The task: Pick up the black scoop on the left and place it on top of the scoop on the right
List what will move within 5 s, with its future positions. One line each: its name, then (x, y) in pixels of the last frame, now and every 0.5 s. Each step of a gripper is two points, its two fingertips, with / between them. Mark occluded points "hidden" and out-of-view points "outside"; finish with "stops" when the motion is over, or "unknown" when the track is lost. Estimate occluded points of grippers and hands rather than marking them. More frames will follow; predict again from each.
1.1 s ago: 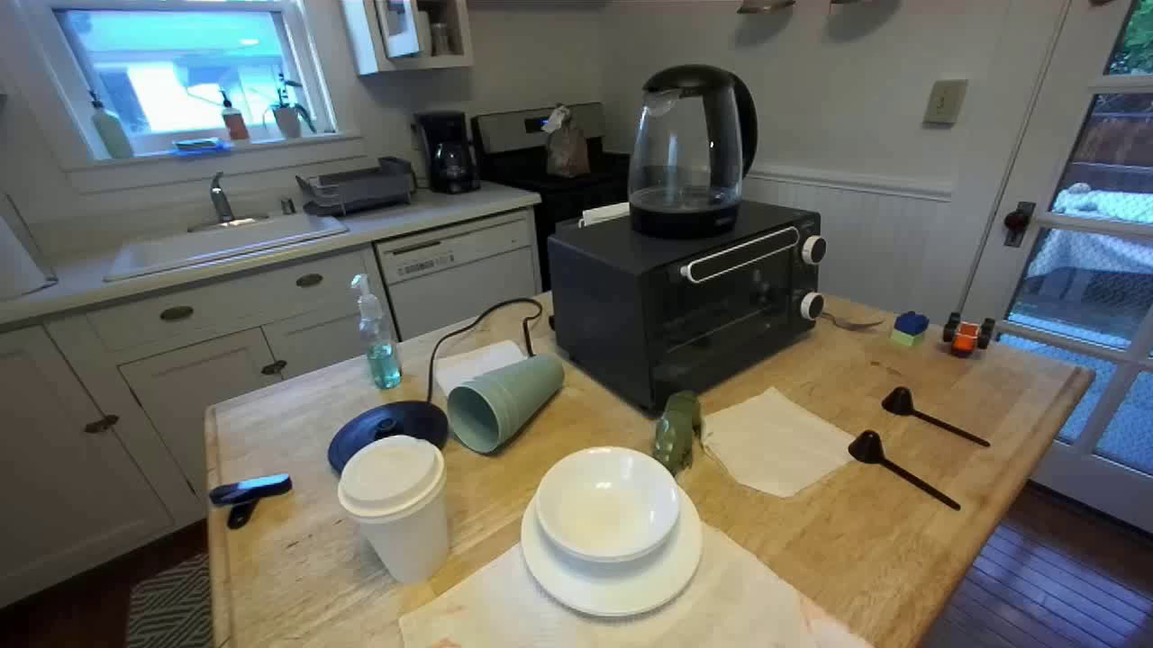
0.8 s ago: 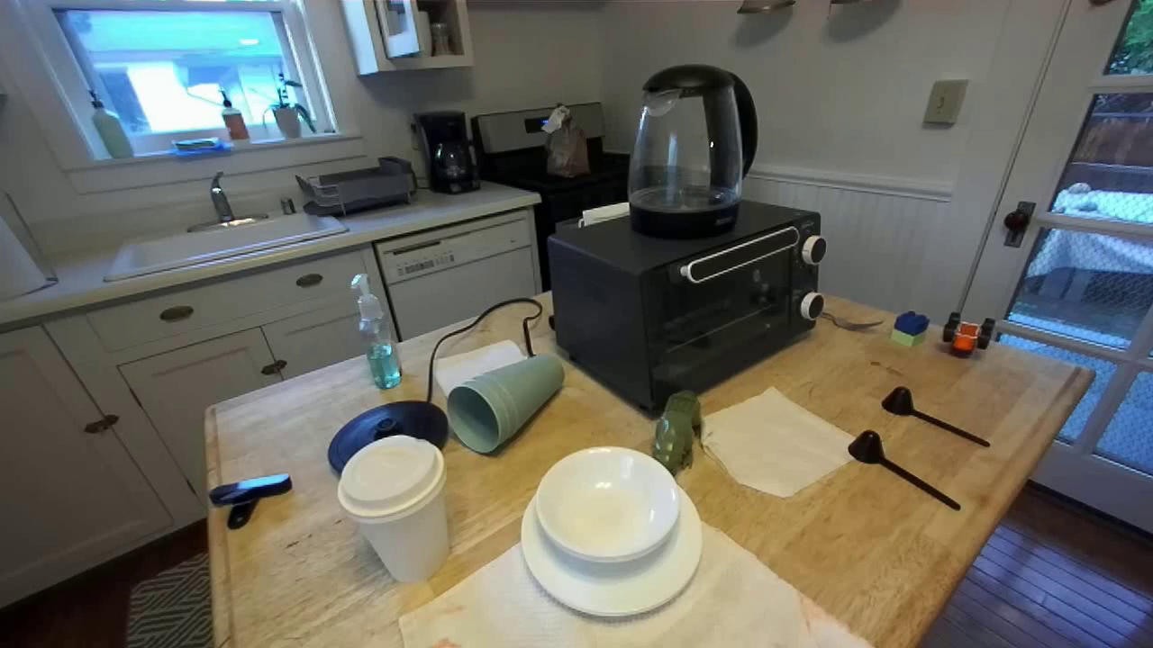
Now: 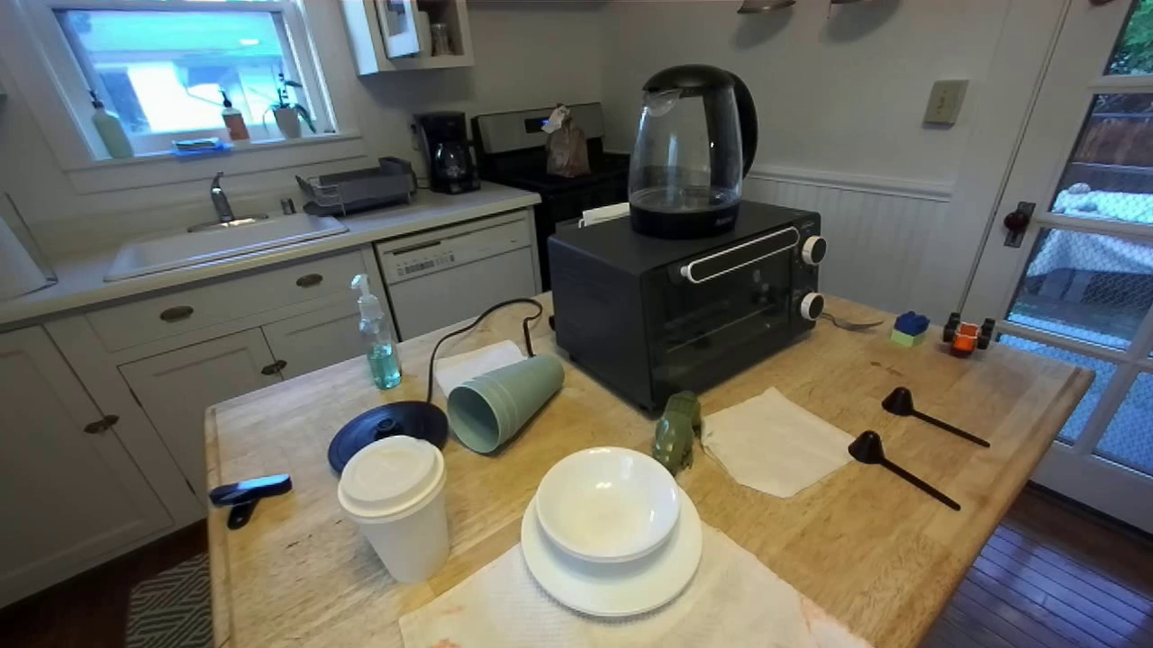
gripper: outside outside outside outside (1039, 302)/(982, 315) (982, 388)/(924, 406) (979, 405)/(922, 424) (950, 430)/(895, 454) (950, 461)/(892, 486) (935, 480)/(896, 498) (909, 479)/(900, 483)

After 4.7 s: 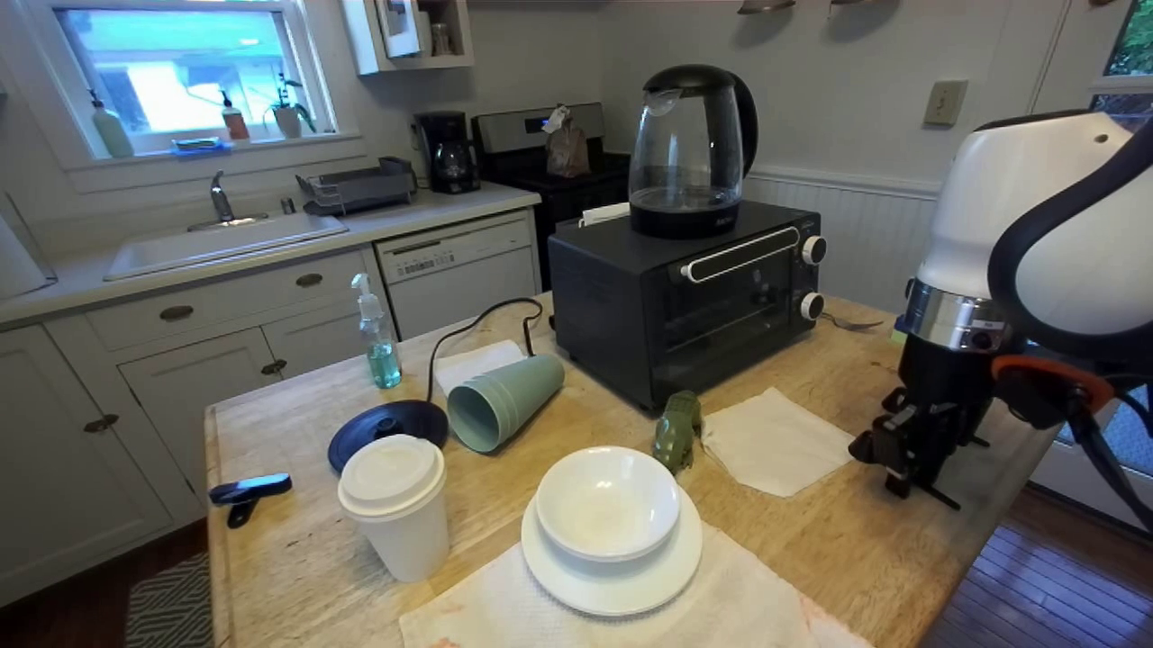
black scoop: (899, 468) (894, 470) (892, 440) (906, 400) (924, 398) (926, 394) (928, 391) (937, 403) (943, 411) stops
gripper: (922, 479)/(896, 490) (907, 479)/(902, 482) (906, 455)/(901, 458) (917, 408)/(912, 410) (936, 408)/(932, 410) (949, 414)/(945, 417) (940, 399)/(936, 402) (948, 412)/(944, 415) (959, 423)/(955, 426) (970, 414)/(949, 430) (976, 396)/(937, 421)

